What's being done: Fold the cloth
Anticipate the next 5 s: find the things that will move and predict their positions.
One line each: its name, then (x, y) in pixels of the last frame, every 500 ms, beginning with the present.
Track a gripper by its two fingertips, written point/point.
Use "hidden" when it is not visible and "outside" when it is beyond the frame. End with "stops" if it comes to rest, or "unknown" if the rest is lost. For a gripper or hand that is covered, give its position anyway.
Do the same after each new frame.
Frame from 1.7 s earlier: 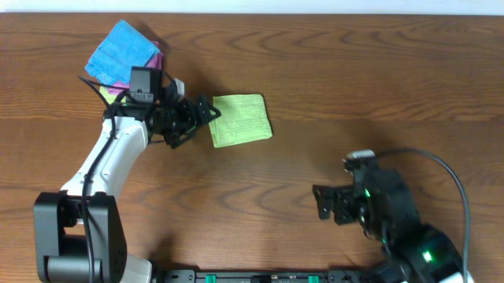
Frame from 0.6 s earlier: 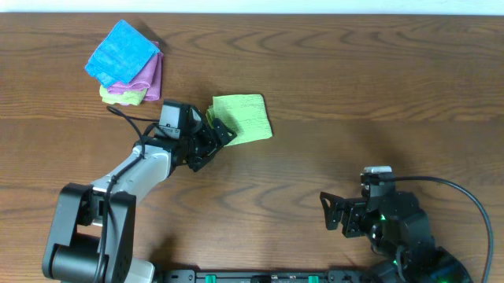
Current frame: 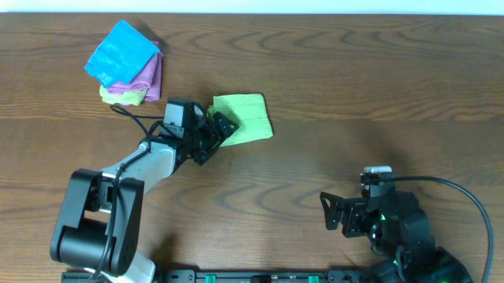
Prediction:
green cloth: (241, 119) (207, 80) (174, 41) (140, 2) (134, 9) (130, 22) (126, 35) (129, 45) (128, 49) (123, 55) (122, 57)
robot's left gripper: (218, 146)/(238, 127) (233, 130)/(233, 129) (213, 45)/(214, 45) outside (127, 9)/(128, 8) (118, 10)/(119, 10) (123, 36)/(123, 35) (129, 60)/(130, 60) (124, 72)/(129, 68) (111, 83)/(126, 71) (96, 74)/(125, 53)

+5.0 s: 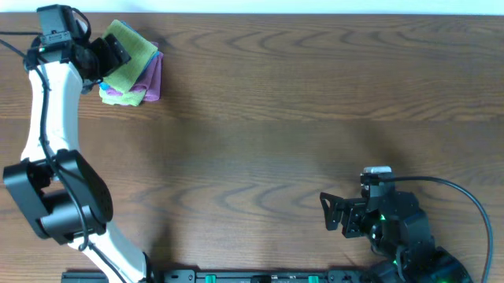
robot's left gripper: (96, 74)/(125, 53) (110, 41)/(111, 40) (117, 60)/(117, 59) (82, 53)/(116, 35) (78, 91)/(117, 71) (61, 151)/(111, 135) (104, 194)/(148, 187) (125, 199)/(165, 198) stops
robot's right gripper: (322, 195)/(360, 192) (322, 195)/(360, 192) (322, 195)/(360, 193) (322, 195)/(360, 193) (322, 195)/(360, 193) (322, 195)/(360, 193) (322, 196)/(360, 193) (322, 196)/(360, 193) (322, 196)/(360, 193) (322, 196)/(360, 193) (344, 191)/(383, 194)

